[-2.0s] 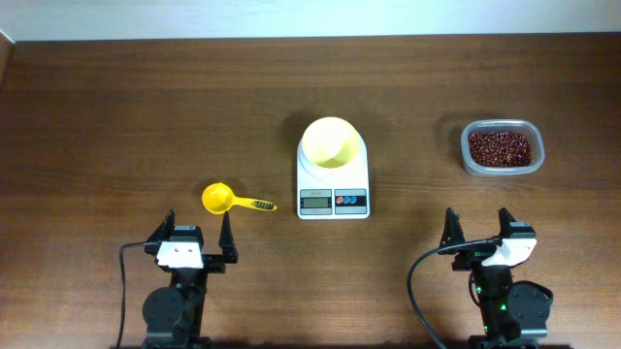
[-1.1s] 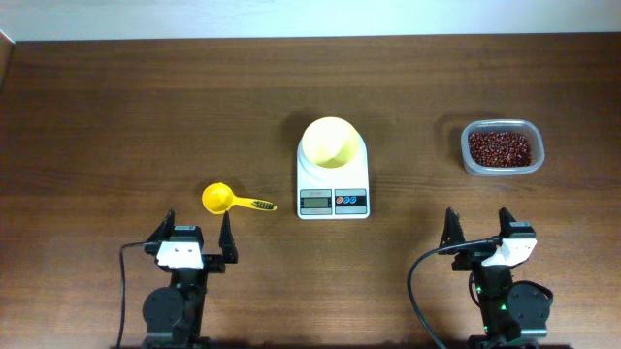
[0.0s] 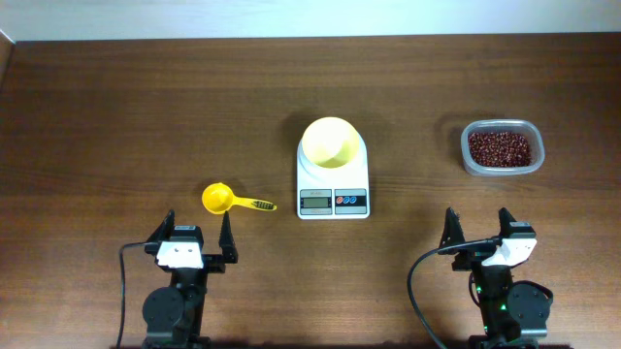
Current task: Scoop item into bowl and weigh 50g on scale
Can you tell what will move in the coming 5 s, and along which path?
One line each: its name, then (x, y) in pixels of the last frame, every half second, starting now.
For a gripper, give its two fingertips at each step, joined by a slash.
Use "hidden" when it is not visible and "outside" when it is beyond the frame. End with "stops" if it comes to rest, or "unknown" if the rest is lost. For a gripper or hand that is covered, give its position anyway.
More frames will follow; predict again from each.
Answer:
robot's left gripper: (174, 212)/(226, 213) (174, 212)/(226, 213) (167, 205)/(221, 206) (153, 195)/(211, 196) (168, 172)/(222, 172) (169, 173)/(223, 173) (169, 173)/(223, 173) (173, 166)/(222, 155) (175, 169)/(222, 152) (175, 191)/(218, 164) (198, 220)/(226, 194)

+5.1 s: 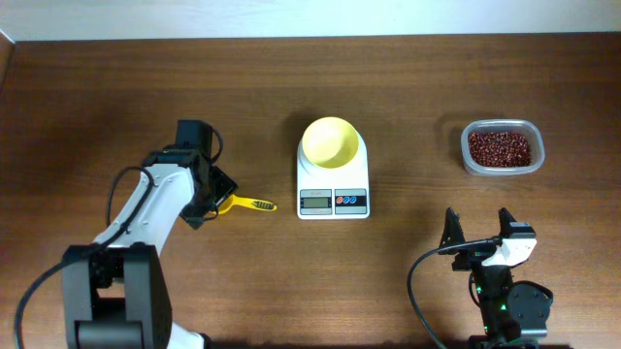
yellow measuring scoop: (233, 200) (234, 199) (234, 188) (234, 177) (238, 175) (242, 172) (248, 170) (259, 174) (278, 180) (301, 187) (323, 194)
robot's left gripper: (202, 218)/(225, 195) (214, 209)/(217, 207) (215, 206)/(215, 206) (209, 188)/(209, 188) (214, 180)/(214, 180) (222, 181)/(222, 181) (222, 180)/(222, 180) (223, 182)/(223, 182) (278, 195)/(278, 195) (300, 200)/(300, 200) (303, 201)/(303, 201)
robot's right gripper: (450, 209)/(499, 208) (450, 209)/(499, 208) (450, 209)/(499, 208) (450, 209)/(499, 208) (450, 209)/(499, 208) (441, 209)/(478, 210) (424, 185)/(456, 188) (383, 187)/(395, 189) (324, 215)/(337, 209) (334, 199)/(339, 200) (328, 201)/(331, 201)

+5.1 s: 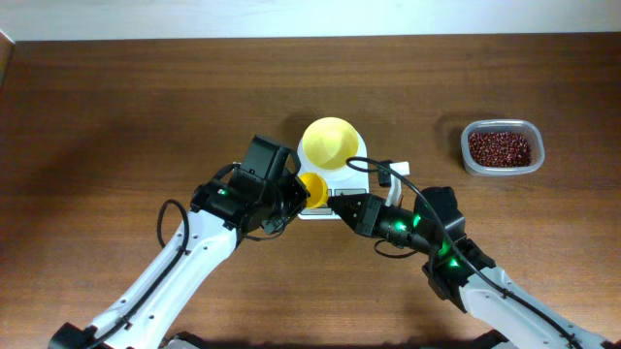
yellow measuring scoop: (328, 196) (333, 194) (360, 187) (388, 181) (398, 163) (410, 151) (418, 146) (420, 145) (420, 146) stops
robot's left gripper: (304, 201)/(304, 201) (281, 214)/(314, 182) (245, 191)/(282, 162) (245, 185)/(281, 158) (272, 172)/(272, 172) (327, 185)/(327, 185) (347, 198)/(347, 198) (342, 197)/(342, 197) (343, 198)/(343, 198) (335, 185)/(335, 185) (219, 122)/(221, 122)
robot's right gripper: (329, 201)/(330, 201) (332, 200)/(332, 200) (369, 193)/(370, 193) (396, 186)/(396, 186) (406, 165)/(406, 165) (420, 153)/(420, 153) (425, 151)/(425, 151) (426, 150)/(426, 150) (426, 150)/(426, 150) (431, 147)/(431, 147) (422, 156)/(422, 156)

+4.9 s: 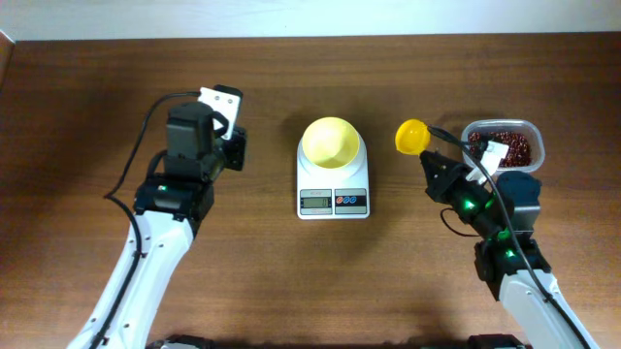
yellow measuring scoop: (420, 150) (418, 149) (416, 148) (404, 152) (403, 154) (402, 155) (402, 157) (401, 159) stops
robot's left gripper: (230, 123)/(231, 123) (219, 122)/(219, 122) (218, 115)/(218, 115) (199, 128)/(248, 137) (189, 131)/(242, 140) (189, 131)/(242, 141) (186, 132)/(240, 142) (187, 147)/(240, 157) (190, 154)/(241, 164) (238, 151)/(277, 180) (237, 163)/(269, 203)
robot's right gripper: (424, 154)/(424, 154) (417, 159)/(418, 159) (421, 151)/(421, 152) (410, 157)/(410, 157) (409, 158)/(409, 158) (409, 159)/(409, 159) (408, 160)/(408, 160) (407, 162)/(407, 162) stops

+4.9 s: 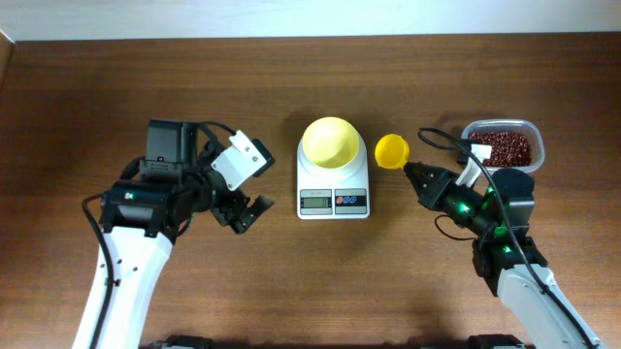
yellow measuring scoop: (402, 162) (402, 162) (402, 162) (402, 163) (414, 159) (445, 148) (465, 149) (484, 150) (497, 151) stops
robot's left gripper: (241, 162)/(273, 203) (246, 169)/(273, 212) stops
robot's right gripper: (408, 166)/(408, 166) (408, 166)/(408, 166) (408, 166)/(408, 166) (407, 167)/(408, 167) (406, 168)/(407, 168) (446, 151)/(446, 151) (509, 157)/(509, 157) (509, 159)/(509, 159) (499, 161)/(499, 161) (498, 161)/(498, 162) (503, 164)/(503, 164)

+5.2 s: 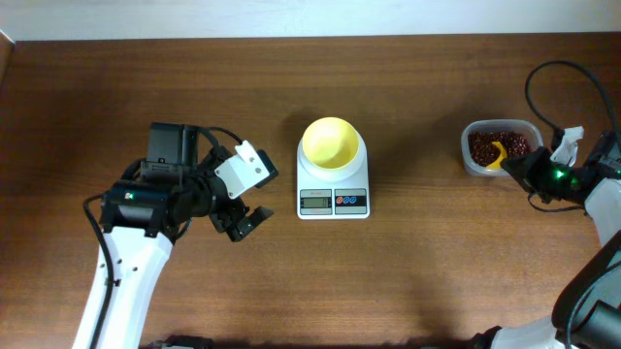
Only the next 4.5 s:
yellow measuring scoop: (500, 154) (499, 154) (502, 154) (507, 156) (511, 154) (517, 153) (508, 149) (497, 144) (469, 140) (427, 138)
robot's right gripper: (503, 162)/(503, 163) (502, 162)/(502, 162) (509, 162)/(509, 162) (513, 157)/(513, 157) (516, 157)/(516, 157) (524, 156)/(524, 156) (520, 151)/(520, 151) (518, 148)/(518, 148) (472, 143)/(472, 143) (442, 142)/(442, 142)

